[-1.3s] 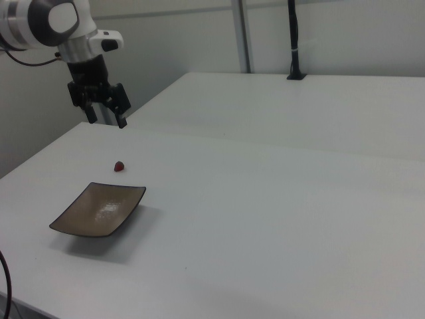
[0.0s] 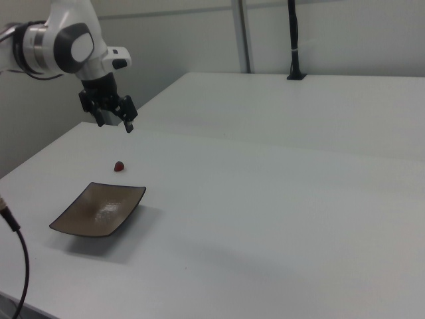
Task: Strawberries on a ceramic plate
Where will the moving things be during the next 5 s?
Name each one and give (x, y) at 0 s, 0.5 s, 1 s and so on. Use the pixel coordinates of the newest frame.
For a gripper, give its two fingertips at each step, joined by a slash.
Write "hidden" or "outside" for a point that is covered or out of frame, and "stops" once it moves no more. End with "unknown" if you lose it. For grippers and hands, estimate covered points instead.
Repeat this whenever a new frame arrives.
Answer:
red strawberry: (119, 166) (119, 166) (119, 166) (119, 166) (119, 166) (119, 166) (119, 166) (119, 157) (121, 136) (119, 127) (109, 148)
gripper: (130, 131)/(104, 125) (128, 134)/(106, 127) (129, 142)/(108, 135) (129, 152)/(108, 147) (130, 162)/(109, 158) (132, 163)/(111, 160) (128, 166)/(112, 165) (124, 162)/(117, 162) (127, 138)/(120, 137) (131, 127)/(124, 125) (121, 139)/(113, 138)

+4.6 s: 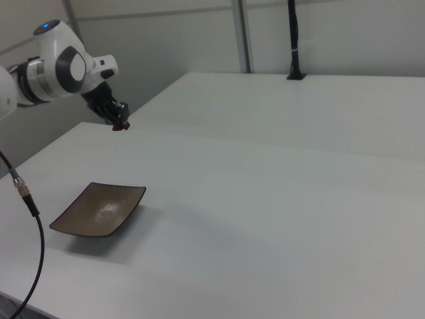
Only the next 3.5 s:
red strawberry: (118, 125) (107, 153) (96, 181) (92, 203) (97, 214) (99, 219) stops
gripper: (128, 127)/(121, 126) (118, 144)/(109, 143) (103, 186)/(93, 185) (105, 207)/(95, 206) (110, 209)/(101, 208) (116, 203)/(91, 199) (118, 165)/(93, 160) (135, 140)/(111, 133)

